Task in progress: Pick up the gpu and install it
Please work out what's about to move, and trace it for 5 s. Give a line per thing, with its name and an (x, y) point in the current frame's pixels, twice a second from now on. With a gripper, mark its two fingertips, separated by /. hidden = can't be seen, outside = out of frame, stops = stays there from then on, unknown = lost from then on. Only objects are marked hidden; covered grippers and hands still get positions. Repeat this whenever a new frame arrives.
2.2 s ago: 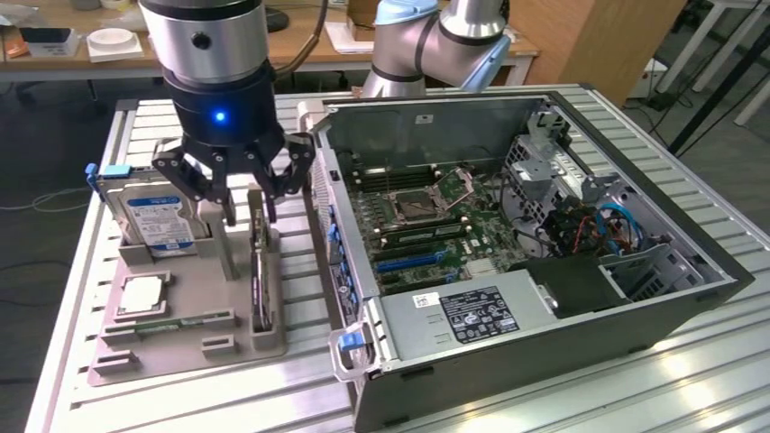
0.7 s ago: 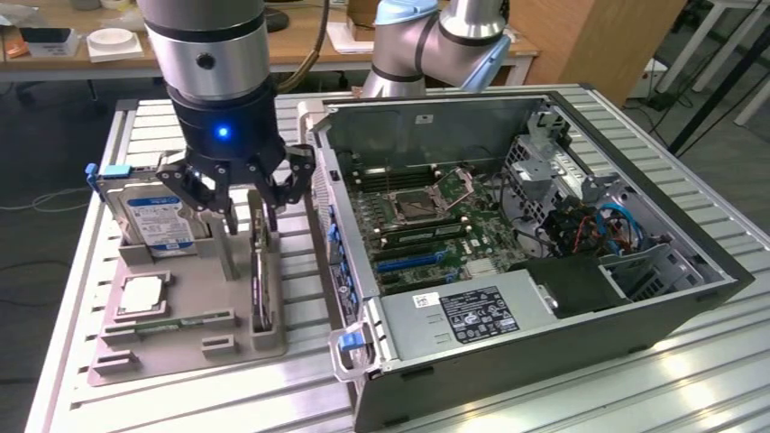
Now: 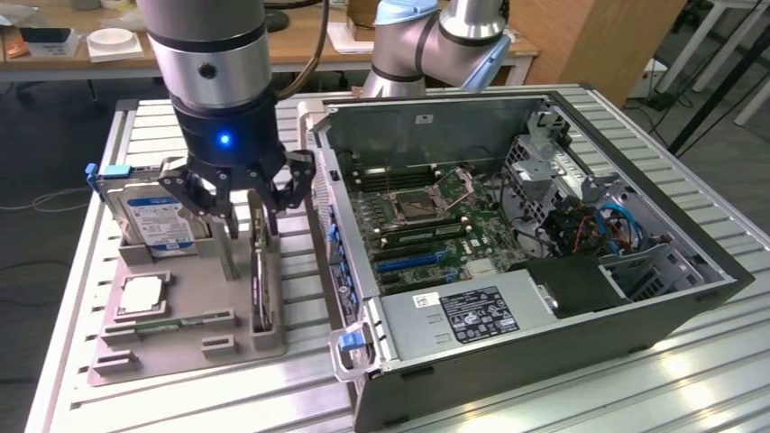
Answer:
gripper: (274, 229)/(238, 232) (274, 232)/(239, 235) (275, 235)/(239, 238) (275, 238)/(240, 241) (275, 241)/(241, 244) (274, 243)/(240, 247) (274, 246)/(239, 249) (274, 248)/(239, 251) (274, 251)/(240, 254) stops

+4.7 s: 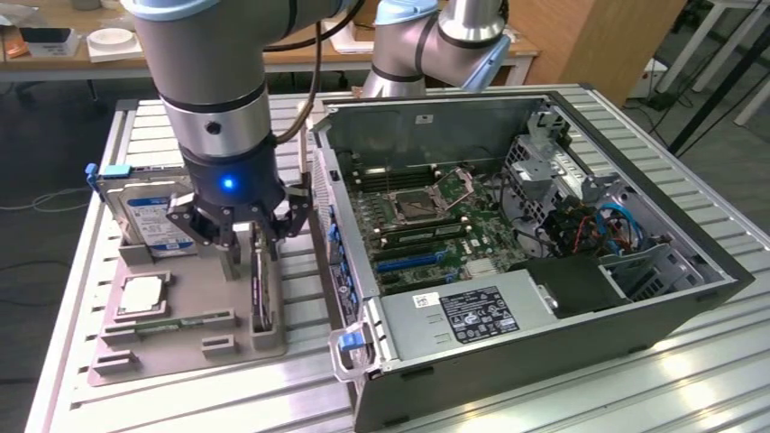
gripper: (274, 254)/(240, 258) (274, 257)/(240, 260) (274, 259)/(240, 263) (274, 262)/(241, 265) (273, 264)/(241, 268) (273, 267)/(240, 270) (273, 269)/(240, 273) (273, 272)/(241, 275) (273, 275)/(241, 278) stops

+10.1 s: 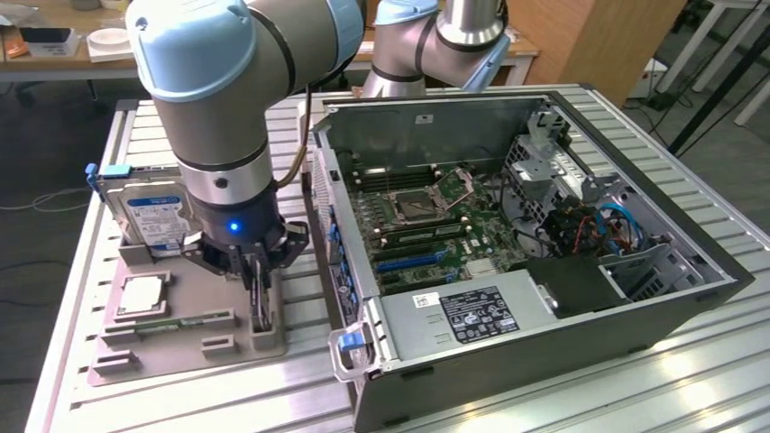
graphics card: (260, 285) (260, 285) (260, 285) (260, 285) (259, 285) (259, 284) (258, 280) (257, 276) (256, 272) (255, 269) (254, 264)
gripper: (268, 281)/(251, 283) (266, 282)/(252, 283) (266, 282)/(252, 283) (266, 282)/(252, 283) (266, 282)/(252, 283) (266, 281)/(252, 282) (266, 278)/(252, 279) (265, 274)/(251, 276) (264, 269)/(250, 271) (263, 264)/(248, 266) (262, 260)/(247, 261)

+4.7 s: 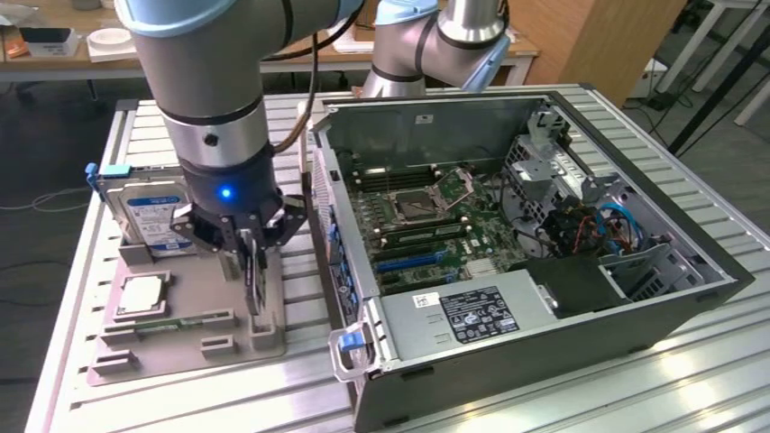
graphics card: (255, 267) (254, 263) (252, 258) (251, 254) (250, 250) (248, 245) (247, 239) (246, 233) (244, 227) (243, 221) (242, 215)
gripper: (263, 262)/(248, 264) (262, 258)/(247, 259) (261, 253)/(246, 255) (260, 249)/(245, 251) (260, 244)/(244, 246) (259, 239)/(243, 241) (258, 233)/(242, 235) (257, 228)/(240, 229) (255, 222)/(239, 223) (254, 216)/(237, 217) (253, 210)/(236, 211)

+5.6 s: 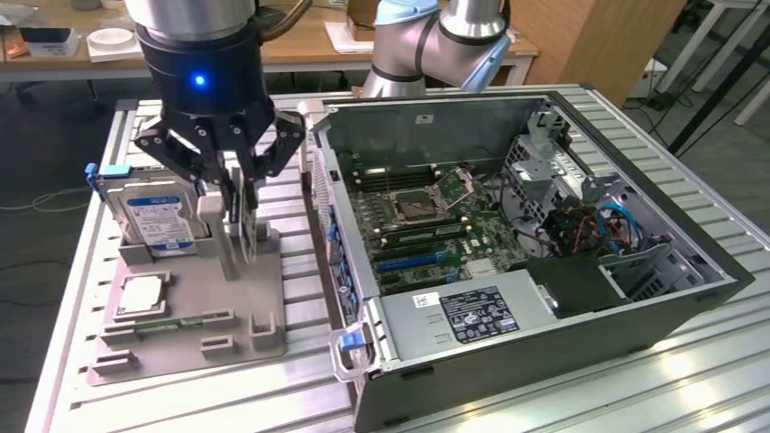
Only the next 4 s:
graphics card: (241, 208) (240, 202) (238, 197) (237, 191) (236, 184) stops
gripper: (252, 203)/(235, 204) (251, 196)/(233, 197) (249, 189)/(231, 190) (248, 183)/(230, 184) (247, 176)/(228, 176) (247, 175)/(228, 176) stops

